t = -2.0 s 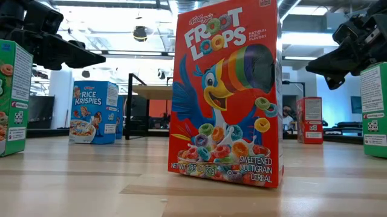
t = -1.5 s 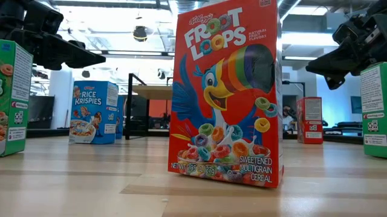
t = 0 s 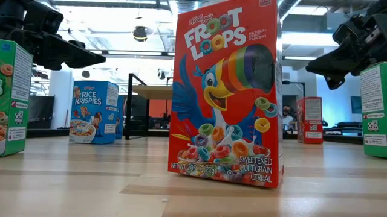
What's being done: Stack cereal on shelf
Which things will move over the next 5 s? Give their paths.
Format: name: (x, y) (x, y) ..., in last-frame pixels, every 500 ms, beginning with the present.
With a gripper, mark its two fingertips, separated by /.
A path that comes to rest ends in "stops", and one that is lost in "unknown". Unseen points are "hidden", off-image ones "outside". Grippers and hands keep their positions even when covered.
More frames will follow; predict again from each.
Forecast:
robot's left gripper: (105, 60)/(94, 59) (105, 60)/(94, 59) (105, 60)/(95, 59) (105, 60)/(96, 59) (105, 61)/(96, 57) (107, 65)/(100, 57) (107, 64)/(104, 51) (105, 26)/(99, 8) outside (115, 6)/outside (125, 39)/(119, 31)

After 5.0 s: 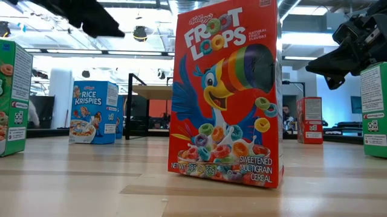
blue Rice Krispies box: (94, 112) (94, 112) (94, 112) (94, 112) (92, 112) (92, 111) (95, 110) (100, 106) (115, 90) (131, 71) (134, 66)
robot's left gripper: (125, 39)/(119, 31) (121, 65)/(113, 58) (110, 80)/(101, 76) (100, 88)/(90, 84) (98, 88)/(90, 84) (98, 88)/(91, 84) (101, 85)/(95, 82) (106, 82)/(101, 77) (119, 69)/(116, 62) (136, 47)/(134, 40) (141, 44)/(140, 37)

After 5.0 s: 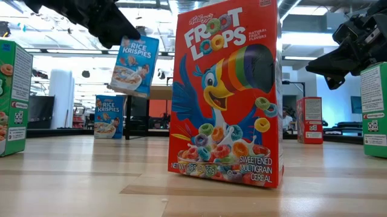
blue Rice Krispies box: (134, 66) (138, 64) (146, 55) (154, 45) (162, 50) (164, 59) (163, 70) (163, 76) stops
robot's left gripper: (141, 44)/(140, 37) (143, 39)/(142, 33) (150, 23)/(151, 21) (149, 27)/(151, 25) (160, 33)/(162, 31) (163, 45)/(164, 43) (165, 59)/(165, 57) (163, 61)/(164, 59) stops

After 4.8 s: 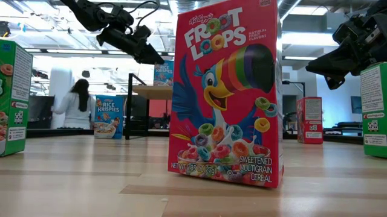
robot's left gripper: (162, 64)/(163, 62) (161, 60)/(163, 57) (161, 50)/(163, 45) (171, 29)/(170, 21) outside outside outside outside stops
robot's right gripper: (308, 65)/(305, 70) (308, 65)/(305, 70) (308, 65)/(305, 70) (308, 65)/(305, 70) (308, 65)/(305, 70) (308, 65)/(305, 69) (308, 64)/(306, 69) (308, 63)/(303, 78) (308, 63)/(302, 77) (307, 17)/(299, 38) outside

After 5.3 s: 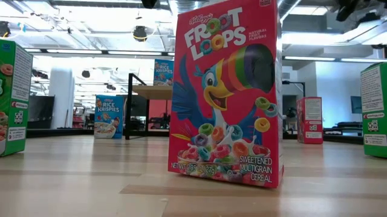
robot's right gripper: outside outside outside outside outside (300, 4)/(310, 19) (305, 35)/(321, 46) (306, 54)/(327, 61) (308, 66)/(330, 69) (305, 79)/(327, 83) (303, 90)/(326, 93)

